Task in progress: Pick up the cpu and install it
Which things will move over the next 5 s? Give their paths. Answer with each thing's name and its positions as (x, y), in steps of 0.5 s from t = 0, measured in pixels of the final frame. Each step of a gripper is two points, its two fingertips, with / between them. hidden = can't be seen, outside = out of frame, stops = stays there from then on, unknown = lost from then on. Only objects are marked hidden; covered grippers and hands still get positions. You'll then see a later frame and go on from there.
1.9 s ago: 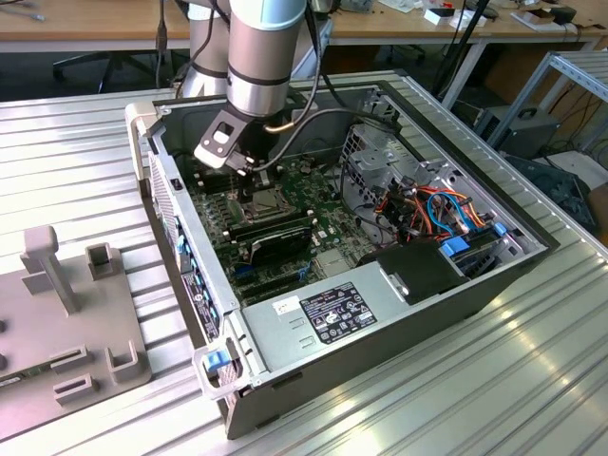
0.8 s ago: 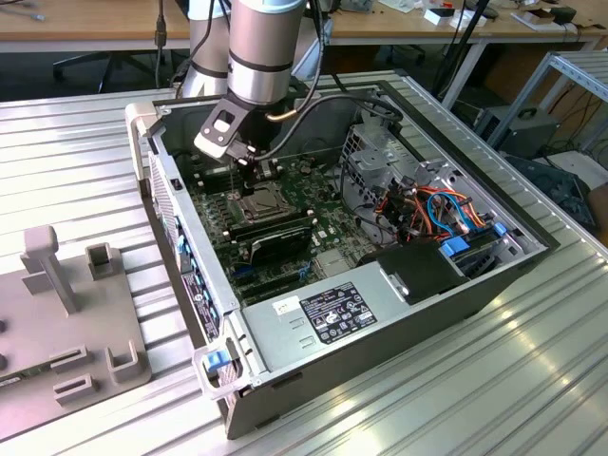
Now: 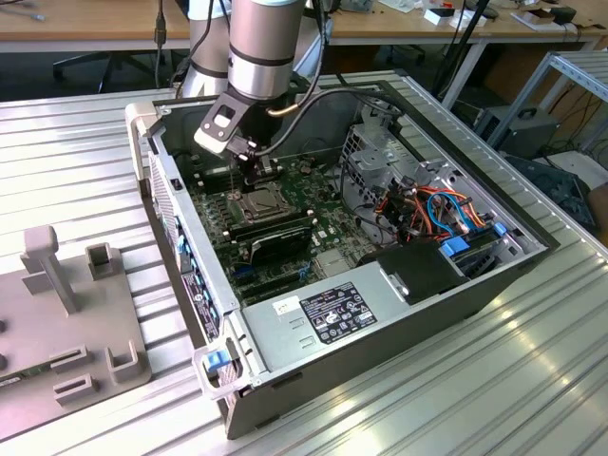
gripper: (248, 189)/(248, 189) (251, 188)/(251, 188) (261, 186)/(260, 186) (266, 185)/(266, 185) stops

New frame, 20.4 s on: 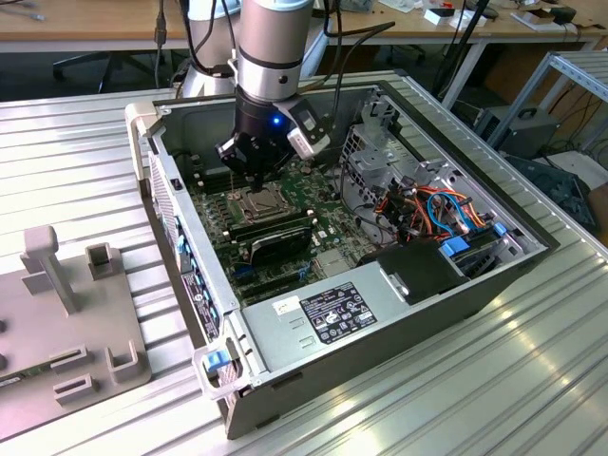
gripper: (257, 187)/(256, 187) (257, 187)/(256, 187) (257, 186)/(256, 186) (257, 184)/(257, 184) (257, 184)/(257, 184) (257, 184)/(257, 184) (254, 185)/(254, 185) (244, 187)/(243, 187) (235, 189)/(235, 189) (230, 190)/(229, 190) (229, 188)/(229, 189)

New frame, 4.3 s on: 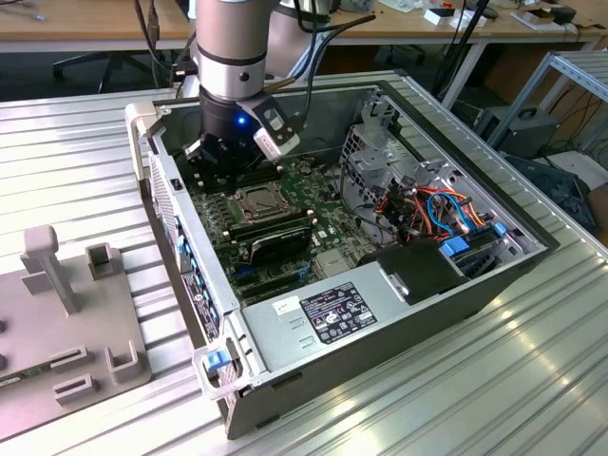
gripper: (232, 190)/(231, 190) (229, 189)/(229, 189) (229, 186)/(228, 186) (228, 184)/(228, 185) (227, 183)/(227, 183) (226, 180)/(225, 180) (225, 178)/(225, 178) (225, 177)/(225, 177) (227, 175)/(227, 176) (227, 173)/(227, 173) (230, 171)/(230, 171)

